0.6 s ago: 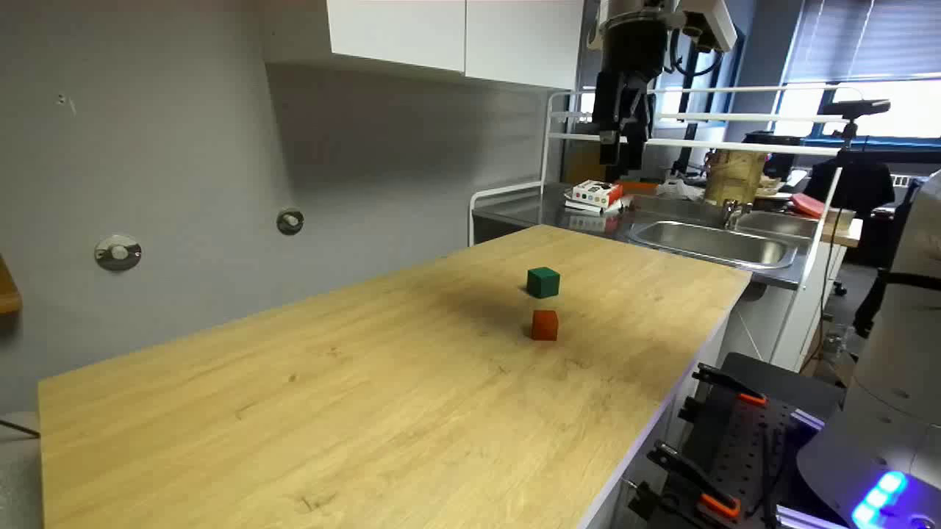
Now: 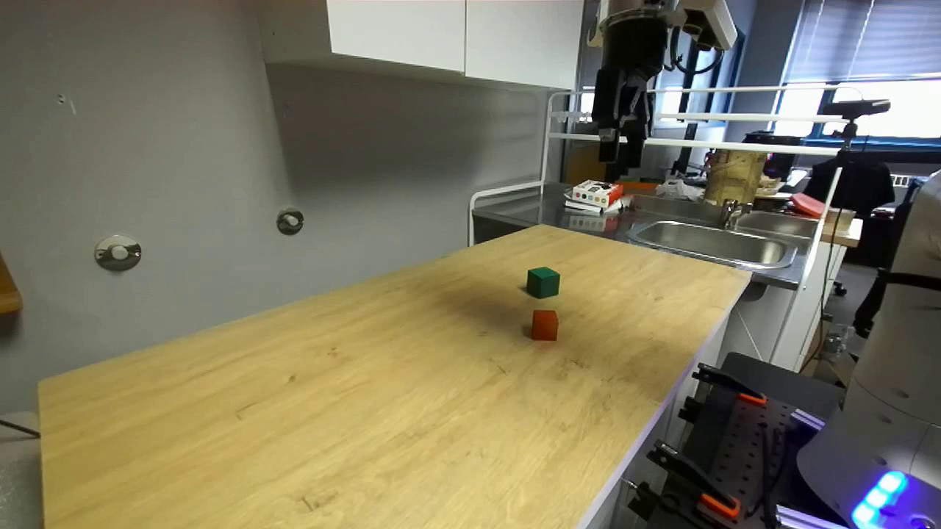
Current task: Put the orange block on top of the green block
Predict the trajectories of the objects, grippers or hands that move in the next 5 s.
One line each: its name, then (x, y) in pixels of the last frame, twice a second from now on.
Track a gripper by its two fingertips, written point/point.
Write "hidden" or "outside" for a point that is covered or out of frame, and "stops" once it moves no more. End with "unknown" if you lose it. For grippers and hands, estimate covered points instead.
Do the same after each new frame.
orange block: (544, 325) (544, 325) (544, 325) (544, 325) (544, 325) (543, 326) (539, 319) (536, 288) (535, 260) (541, 257) (547, 254)
gripper: (632, 167)/(609, 161) (624, 184)/(599, 181) (594, 243)/(564, 245) (584, 283)/(550, 289) (567, 299)/(531, 306) (556, 315)/(523, 322) (544, 322)/(525, 326) (533, 293)/(515, 296) (539, 257)/(522, 258) (552, 254)/(535, 255) (552, 254)/(536, 256)

